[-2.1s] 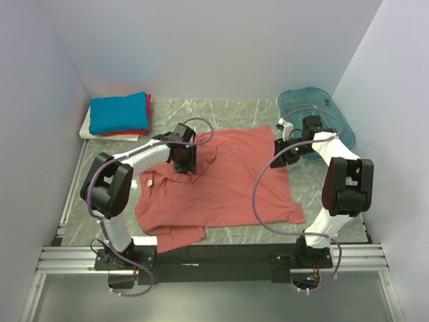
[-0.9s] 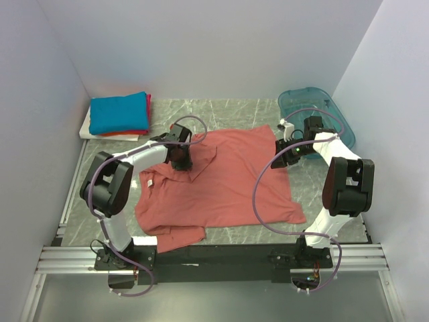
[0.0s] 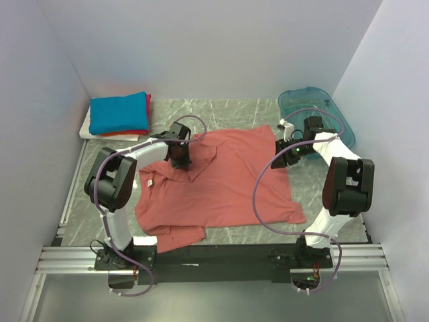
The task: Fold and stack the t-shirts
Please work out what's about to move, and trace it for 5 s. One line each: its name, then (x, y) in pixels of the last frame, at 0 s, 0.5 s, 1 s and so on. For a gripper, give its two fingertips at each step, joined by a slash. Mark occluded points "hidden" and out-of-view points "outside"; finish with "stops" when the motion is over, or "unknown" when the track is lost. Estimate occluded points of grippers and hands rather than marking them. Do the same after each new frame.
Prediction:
salmon red t-shirt: (217, 185) (217, 185) (217, 185) (216, 184) (214, 186) (213, 191) (213, 194) (213, 194) (213, 193) (216, 187) (218, 176)
robot's left gripper: (189, 169)/(189, 169) (188, 157)/(188, 157) (169, 144)/(169, 144) (156, 137)/(156, 137) (153, 143)/(153, 143) (148, 144)/(148, 144) (147, 154)/(147, 154) (148, 153)/(148, 153) (148, 155)/(148, 155) (144, 152)/(144, 152) (92, 92)/(92, 92)
robot's right gripper: (271, 167)/(276, 165) (272, 168)/(277, 166) (279, 157)/(286, 155) (275, 159)/(282, 157) (282, 170)/(282, 170) (286, 191)/(291, 188) (281, 155)/(287, 152) (280, 156)/(287, 154) (281, 153)/(283, 152) (281, 147)/(281, 147) (321, 79)/(321, 79)

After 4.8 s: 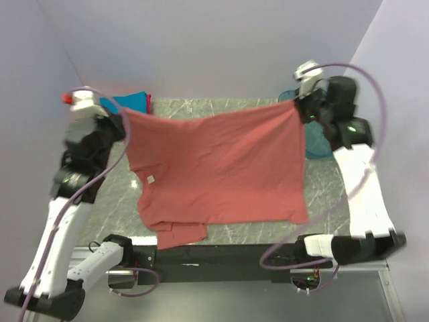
salmon red t-shirt: (217, 171) (221, 186) (226, 201) (222, 209) (210, 205) (211, 198) (213, 192) (201, 130) (217, 198) (216, 211) (216, 206)
robot's left gripper: (121, 115)/(121, 115) outside outside (141, 105)/(141, 105) (158, 118)/(158, 118) (156, 105)/(156, 105) (153, 119)/(153, 119) (37, 93)/(37, 93) outside (134, 115)/(134, 115) (150, 121)/(150, 121)
robot's right gripper: (295, 105)/(295, 105) (421, 85)/(421, 85) (425, 91)/(425, 91) (286, 127)/(286, 127) (267, 126)/(267, 126) (270, 119)/(270, 119) (273, 123)/(273, 123) (357, 83)/(357, 83) (407, 96)/(407, 96) (290, 119)/(290, 119) (273, 125)/(273, 125)

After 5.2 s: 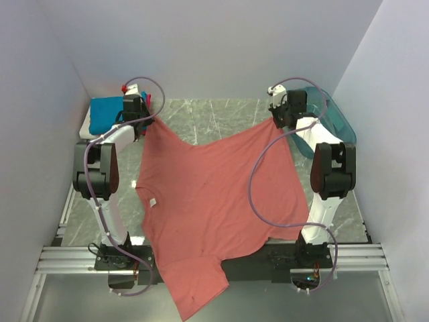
salmon red t-shirt: (216, 203) (216, 190) (216, 184) (216, 185) (216, 186) (216, 187) (216, 187) (216, 188) stops
robot's left gripper: (150, 117)/(150, 117) (148, 98)/(148, 98) (148, 99)/(148, 99) (150, 113)/(150, 113) (150, 114)/(150, 114) (150, 120)/(150, 120) (146, 126)/(146, 126) (146, 130)/(146, 130) (146, 135)/(146, 135) (147, 140)/(147, 140) (147, 142)/(147, 142)
robot's right gripper: (274, 120)/(274, 120) (275, 112)/(275, 112) (275, 110)/(275, 110) (273, 116)/(273, 116) (273, 120)/(273, 120) (274, 124)/(274, 124) (275, 122)/(275, 122) (276, 121)/(276, 121) (276, 121)/(276, 121) (278, 124)/(278, 124) (280, 125)/(280, 125)

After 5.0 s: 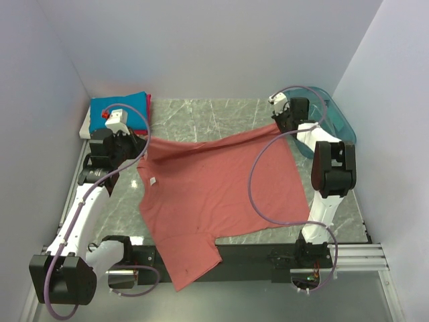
robot's left gripper: (147, 142)/(147, 142) (146, 144)/(146, 144) (145, 147)/(145, 147) (145, 147)/(145, 147) (145, 149)/(145, 149) (147, 151)/(147, 151) (149, 154)/(149, 154) (153, 161)/(153, 161) (156, 164)/(156, 164) (158, 165)/(158, 165) (161, 167)/(161, 167)
robot's right gripper: (280, 125)/(280, 125) (280, 129)/(280, 129) (283, 130)/(283, 130) (283, 131)/(283, 131) (283, 138)/(289, 133) (282, 137)/(290, 131) (280, 138)/(288, 132) (279, 139)/(287, 133) (279, 142)/(287, 136) (277, 143)/(285, 136) (275, 147)/(283, 140)

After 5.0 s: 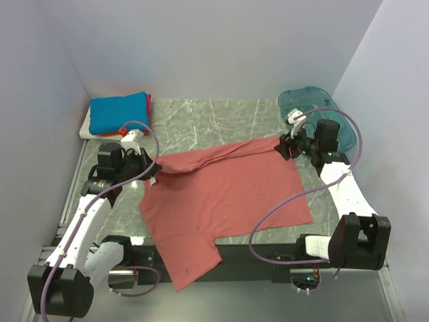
robot's left gripper: (161, 167)/(161, 167) (163, 168)/(163, 168) (173, 173)/(182, 176) (165, 159)/(179, 160) (171, 168)/(183, 165) (172, 165)/(182, 163) (176, 171)/(182, 170) (179, 171)/(179, 171) (200, 180)/(203, 180) (182, 158)/(201, 163) (148, 161)/(172, 164)
robot's right gripper: (275, 147)/(283, 140) (274, 149)/(282, 142) (275, 149)/(283, 142) (274, 152)/(282, 145) (274, 151)/(282, 145) (275, 153)/(282, 148) (277, 154)/(284, 149) (278, 153)/(285, 149) (279, 154)/(286, 149) (280, 155)/(288, 150) (277, 146)/(284, 139)

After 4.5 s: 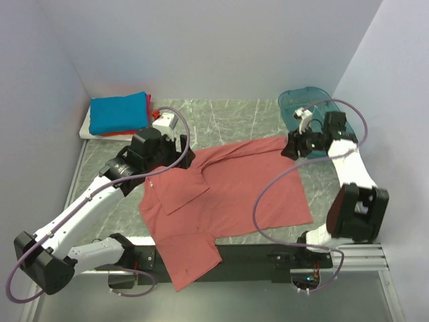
robot's left gripper: (175, 151)/(195, 156) (147, 163)/(171, 166) stops
robot's right gripper: (281, 153)/(288, 148) (275, 144)/(281, 137) (277, 146)/(282, 140) (276, 149)/(279, 143) (278, 146)/(278, 146) (263, 150)/(265, 143) (255, 151)/(257, 144) (256, 153)/(256, 147) (257, 153)/(257, 152) (259, 155)/(259, 154) (262, 152)/(263, 149)

